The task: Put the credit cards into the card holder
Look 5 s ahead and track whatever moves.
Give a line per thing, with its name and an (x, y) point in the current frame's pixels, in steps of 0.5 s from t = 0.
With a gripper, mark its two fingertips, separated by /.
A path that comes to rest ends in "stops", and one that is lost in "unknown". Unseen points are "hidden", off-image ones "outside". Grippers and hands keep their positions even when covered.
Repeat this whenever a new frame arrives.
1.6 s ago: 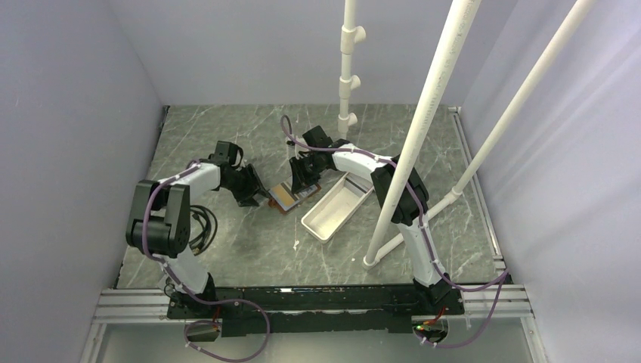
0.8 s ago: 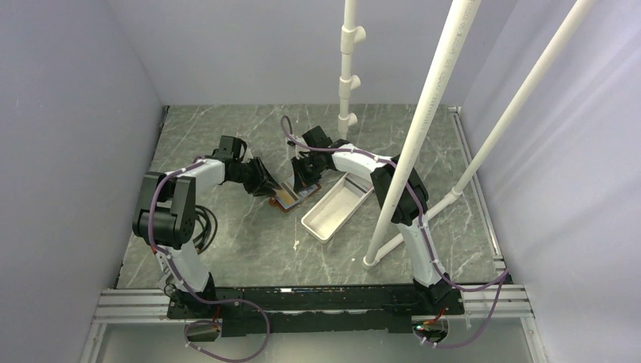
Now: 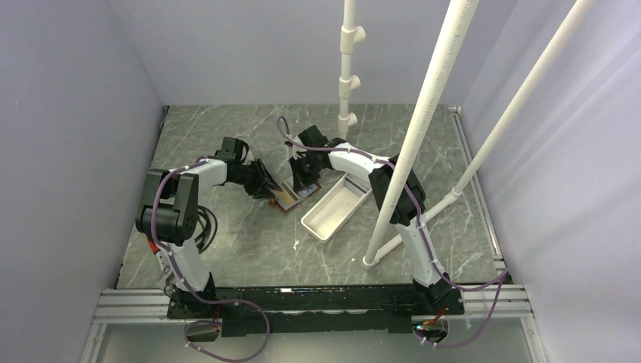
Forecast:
robot's left gripper: (275, 195)/(281, 189) (279, 192)/(282, 189) (277, 194)/(285, 186) (275, 196)/(284, 188) (277, 192)/(281, 188) (281, 186)/(286, 181) (285, 179)/(289, 175) (280, 187)/(290, 178) (287, 187)/(292, 183) stops
robot's right gripper: (295, 192)/(295, 192) (295, 192)/(295, 192) (295, 192)/(295, 192) (295, 192)/(295, 192) (295, 192)/(295, 192) (294, 192)/(295, 191) (294, 189)/(298, 189) (297, 185)/(306, 184) stops

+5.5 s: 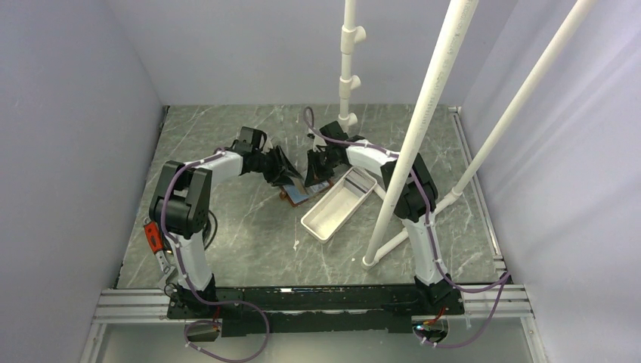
brown card holder: (306, 188) (306, 187) (306, 187) (296, 191) (287, 195) stops
silver card with black stripe: (357, 183) (357, 183) (357, 183) hidden hidden hidden hidden hidden hidden (359, 184) (330, 157)
robot's left gripper: (295, 182)/(301, 176) (305, 175)/(313, 168) (305, 185)/(308, 183) (289, 195)/(293, 191) (280, 184)/(290, 175) (276, 183)/(286, 174) (276, 187)/(286, 177) (277, 188)/(286, 179) (278, 188)/(287, 179) (287, 181)/(295, 171) (300, 166)/(304, 157)
robot's right gripper: (305, 185)/(306, 185) (314, 165)/(319, 166) (341, 165)/(354, 163) (346, 180)/(363, 171) (351, 189)/(366, 176) (357, 187)/(367, 178) (358, 187)/(367, 178) (359, 183)/(367, 176) (359, 183)/(360, 182) (361, 175)/(361, 175) (334, 155)/(334, 155)

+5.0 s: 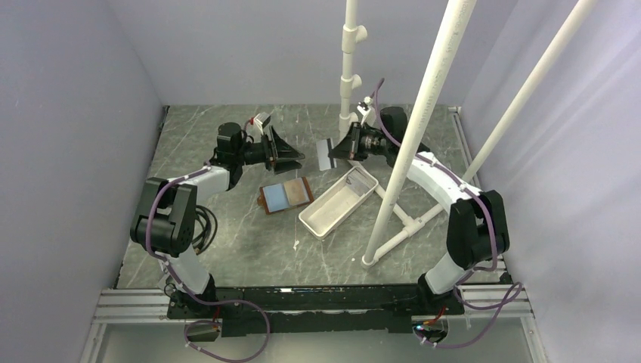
silver card with black stripe: (327, 154) (302, 154) (284, 181) (276, 196) (276, 197) (277, 196) (278, 198) (280, 194) (281, 193) stops
robot's left gripper: (301, 165)/(304, 156) (298, 159)/(298, 159) (277, 182)/(277, 182) (276, 200)/(276, 200) (276, 199)/(276, 199) (277, 196)/(277, 196) (278, 199)/(278, 199) (280, 196)/(280, 196) (280, 195)/(280, 195) (283, 195)/(283, 195) (286, 197)/(286, 197)
robot's right gripper: (329, 154)/(329, 154) (305, 154)/(306, 154) (289, 171)/(293, 171) (298, 186)/(298, 186) (298, 185)/(298, 185) (298, 185)/(298, 185) (298, 185)/(298, 185) (298, 185)/(298, 185) (298, 185)/(298, 185) (298, 185)/(298, 185) (301, 184)/(305, 184)

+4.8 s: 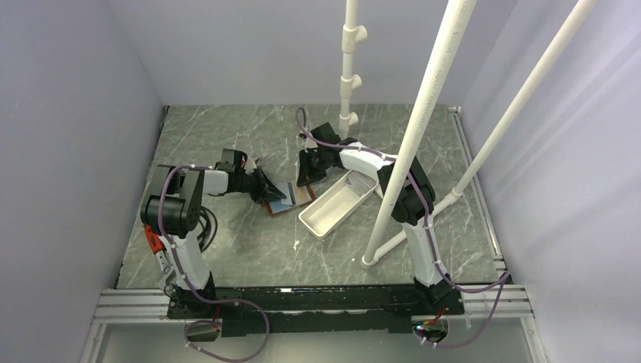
robot's left gripper: (285, 197)/(285, 197) (284, 200)/(287, 196) (282, 203)/(289, 196) (280, 205)/(292, 195) (275, 205)/(288, 196) (282, 200)/(295, 191) (272, 202)/(288, 192) (274, 205)/(289, 196) (283, 203)/(297, 195) stops

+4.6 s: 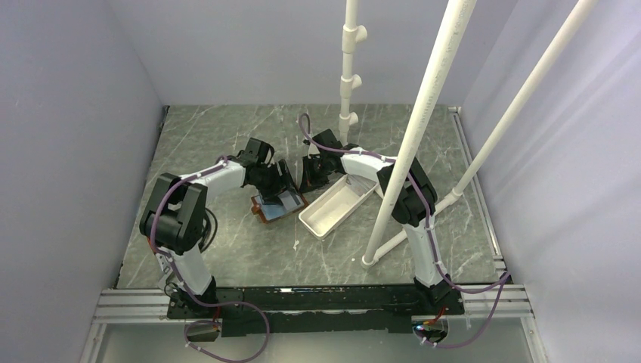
robot's left gripper: (283, 202)/(299, 193) (280, 201)/(297, 192) (265, 206)/(284, 197) (257, 214)/(270, 209) (259, 213)/(261, 213) (247, 219)/(270, 207) (251, 217)/(270, 208) (257, 215)/(263, 212) (259, 217)/(270, 210) (254, 216)/(275, 204) (253, 212)/(274, 199)
robot's right gripper: (300, 192)/(300, 192) (300, 192)/(300, 192) (300, 191)/(300, 191) (300, 190)/(300, 190) (305, 184)/(305, 184) (303, 185)/(303, 185) (301, 187)/(301, 187) (300, 188)/(300, 188) (315, 171)/(320, 170) (342, 183)/(356, 178) (351, 190)/(361, 180)

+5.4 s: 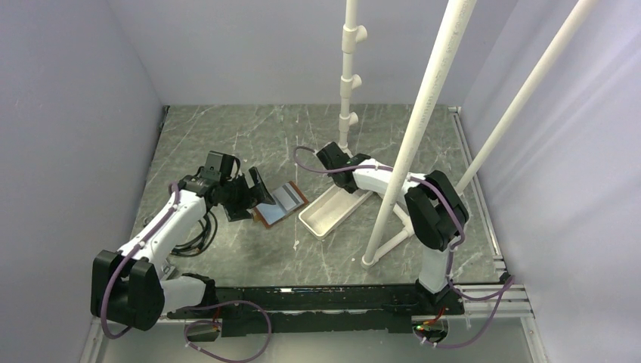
robot's left gripper: (252, 215)/(274, 202) (250, 219)/(272, 206) (250, 220)/(272, 206) (251, 219)/(273, 205) (251, 219)/(273, 206) (281, 215)/(298, 204) (298, 219)/(308, 214) (308, 223)/(314, 219) (315, 225)/(320, 221) stops

